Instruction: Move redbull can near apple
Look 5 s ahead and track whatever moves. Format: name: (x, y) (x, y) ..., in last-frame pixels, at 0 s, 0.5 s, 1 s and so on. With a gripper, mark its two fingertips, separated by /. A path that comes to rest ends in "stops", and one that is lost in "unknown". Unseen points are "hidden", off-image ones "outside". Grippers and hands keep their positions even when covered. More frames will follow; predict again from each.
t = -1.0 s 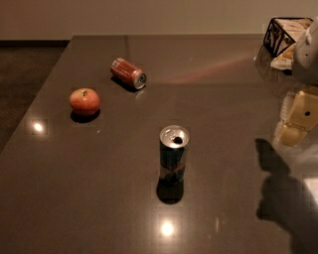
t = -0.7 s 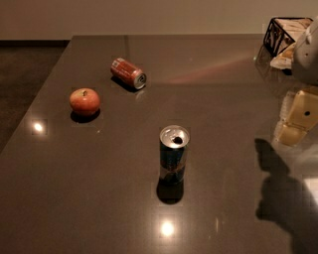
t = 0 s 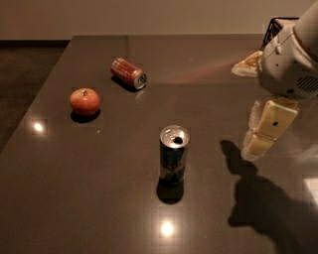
blue and silver Red Bull can: (173, 155) (173, 155) (173, 155) (173, 155) (173, 155) (172, 152) (170, 142) (156, 124) (138, 106) (124, 102) (113, 101)
robot gripper: (247, 157)/(233, 71) (218, 170)/(198, 82) (199, 183)/(174, 93) (190, 189)/(165, 98) (178, 180)/(158, 112) (165, 164)/(154, 123) (161, 148)/(153, 120) (144, 124)/(139, 99) (125, 102)/(124, 81) (109, 98)/(110, 77) (97, 97)/(99, 77)

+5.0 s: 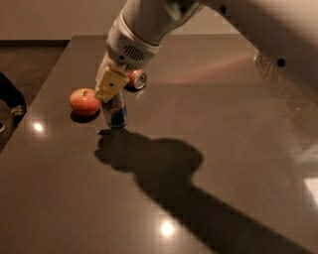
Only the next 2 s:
blue and silver Red Bull can: (113, 101) (103, 102) (97, 102) (98, 102) (100, 103)
robot gripper: (97, 97)/(99, 77) (86, 99)/(89, 79) (80, 101)/(83, 81) (80, 105)/(85, 77) (79, 118)/(88, 63)

